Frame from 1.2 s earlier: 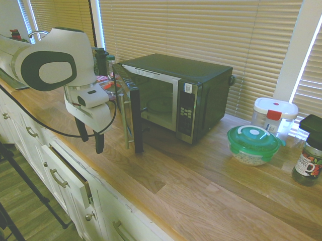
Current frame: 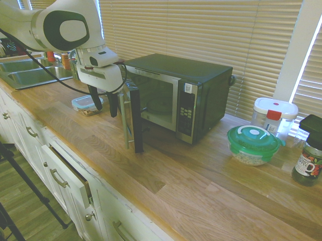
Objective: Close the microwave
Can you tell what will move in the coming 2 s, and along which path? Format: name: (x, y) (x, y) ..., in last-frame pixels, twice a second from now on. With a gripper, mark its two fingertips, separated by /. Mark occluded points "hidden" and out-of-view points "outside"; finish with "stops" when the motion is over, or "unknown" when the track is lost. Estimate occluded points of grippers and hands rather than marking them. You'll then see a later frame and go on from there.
black microwave door: (127, 106) (134, 105) (142, 100) (146, 98) (146, 97)
robot gripper: (100, 110)/(114, 117) (120, 98)/(135, 104) (139, 91)/(155, 97) (142, 87)/(159, 94) (139, 85)/(156, 92)

